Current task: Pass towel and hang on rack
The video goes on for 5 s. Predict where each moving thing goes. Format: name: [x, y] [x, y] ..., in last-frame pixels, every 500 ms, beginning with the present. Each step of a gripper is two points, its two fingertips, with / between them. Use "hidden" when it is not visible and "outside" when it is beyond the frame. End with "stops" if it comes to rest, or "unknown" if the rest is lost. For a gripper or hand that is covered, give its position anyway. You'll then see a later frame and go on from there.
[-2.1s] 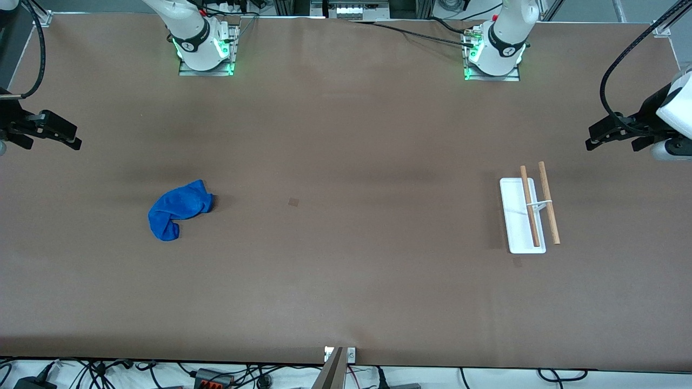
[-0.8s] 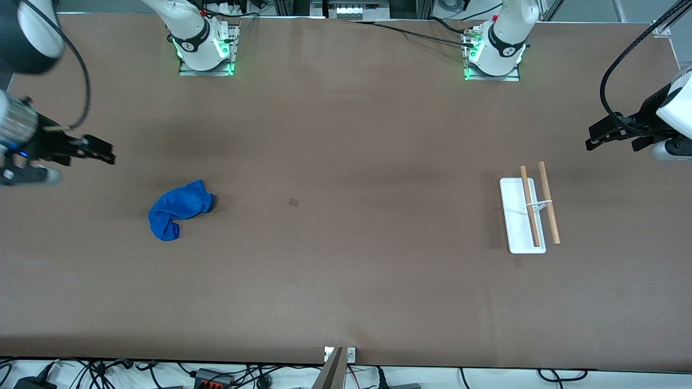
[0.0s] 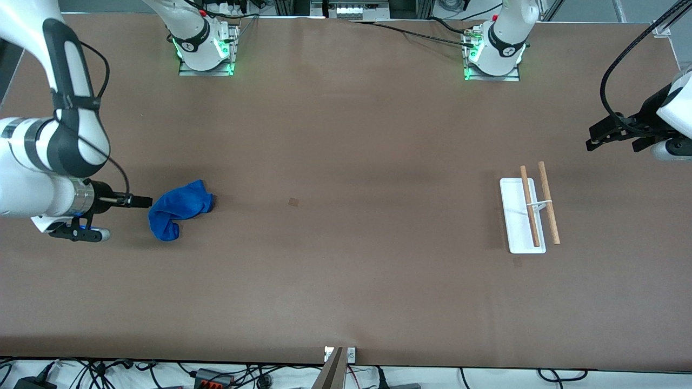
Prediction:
blue towel: [178, 207] [178, 207] [178, 207] [178, 207] [175, 212] [171, 218] [217, 216] [310, 205] [382, 184] [401, 182] [407, 177]
robot's left gripper: [589, 147]/[632, 148] [587, 152]/[630, 153] [588, 154]/[631, 155] [586, 149]/[628, 151] [585, 143]/[627, 145] [586, 142]/[626, 143] [581, 142]/[621, 147] [527, 145]/[562, 157] [480, 163]/[506, 190] [452, 166]/[468, 198] [425, 159]/[428, 193]
robot's right gripper: [118, 198]/[148, 202] [130, 199]/[157, 207] [140, 207]/[163, 217] [147, 209]/[168, 220] [154, 212]/[166, 218] [155, 218]/[157, 219] [173, 220]/[175, 219] [290, 206]/[293, 204] [387, 173]/[389, 171] [401, 175]/[403, 173] [405, 171]/[408, 169]

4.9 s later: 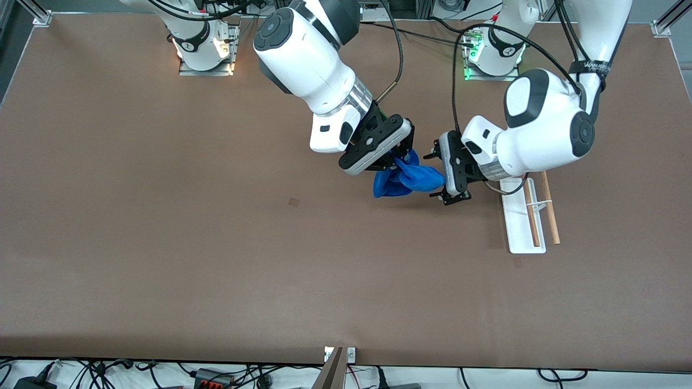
blue towel: [407, 177] [406, 177] [403, 175] [417, 176] [468, 180] [511, 184] [522, 191] [533, 197] [540, 204] [543, 208] [545, 210]
robot's left gripper: [426, 160]/[432, 194] [415, 154]/[415, 189] [397, 145]/[395, 172] [396, 158]/[396, 160] [444, 159]/[444, 160] [531, 164]/[531, 165] [550, 170]/[551, 171] [548, 175]/[548, 175] [562, 189]/[562, 190] [568, 195]/[569, 198] [567, 188]/[579, 208]
robot's right gripper: [405, 171]/[408, 169] [405, 171]/[408, 169] [405, 172]/[407, 170] [403, 173]/[406, 171] [384, 180]/[409, 163] [353, 190]/[391, 170] [252, 217]/[292, 210] [173, 229]/[215, 228] [125, 216]/[168, 219] [120, 213]/[163, 216] [47, 192]/[88, 194]

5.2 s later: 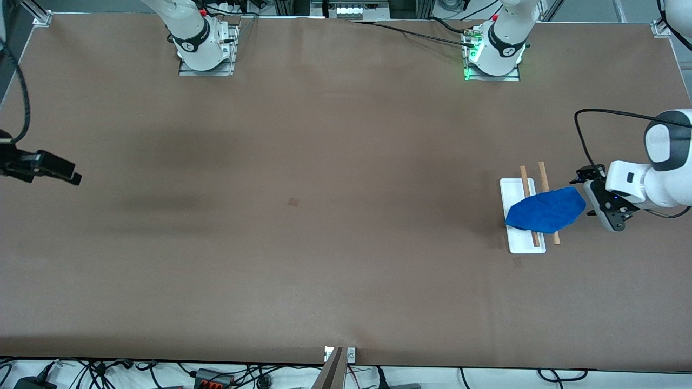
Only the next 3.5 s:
robot's left gripper: [573, 184]/[588, 212] [590, 177]/[606, 207] [615, 173]/[638, 202] [621, 169]/[654, 195] [598, 152]/[641, 162] [598, 139]/[641, 144] [602, 129]/[645, 133] [600, 128]/[643, 132]
robot's right gripper: [34, 179]/[78, 181] [54, 159]/[96, 161] [60, 148]/[101, 150] [38, 135]/[82, 137] [35, 135]/[78, 138] stops

